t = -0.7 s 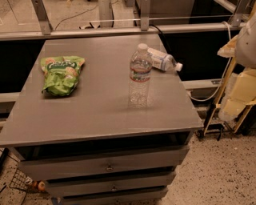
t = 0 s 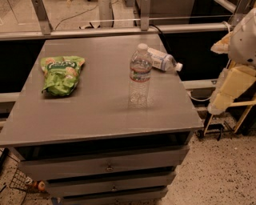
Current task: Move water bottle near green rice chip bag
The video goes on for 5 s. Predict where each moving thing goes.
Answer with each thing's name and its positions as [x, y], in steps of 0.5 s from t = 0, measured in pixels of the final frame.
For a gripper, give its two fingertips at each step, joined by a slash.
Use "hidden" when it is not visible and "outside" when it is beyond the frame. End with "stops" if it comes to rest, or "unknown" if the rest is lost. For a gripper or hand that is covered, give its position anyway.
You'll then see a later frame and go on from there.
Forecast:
clear water bottle with red-edged label: [140, 76] [140, 76] [140, 76] [140, 76] [140, 76] [140, 76] [138, 77] [137, 69] [136, 61] [124, 56] [99, 47]
robot gripper with yellow fingers: [213, 111]/[212, 49] [188, 104]/[192, 49] [164, 96]/[172, 49] [155, 94]/[165, 51] [146, 92]/[156, 53] [138, 89]/[147, 55] [130, 82]/[139, 59] [130, 72]/[137, 53] [129, 62]/[135, 47] [115, 58]/[122, 43] [88, 49]/[96, 35]

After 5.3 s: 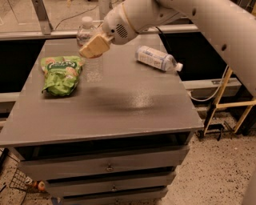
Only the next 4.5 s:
clear water bottle with red-edged label: [90, 51] [89, 59] [86, 65] [82, 66] [80, 66] [78, 67] [78, 68] stops
robot gripper with yellow fingers: [80, 53]/[88, 39] [78, 60]/[85, 46] [75, 65]/[82, 51] [71, 68]/[79, 53] [69, 69]/[77, 54] [66, 70]/[74, 55] [64, 77]/[75, 53] [65, 84]/[78, 51] [73, 85]/[86, 51] [102, 83]/[113, 48]

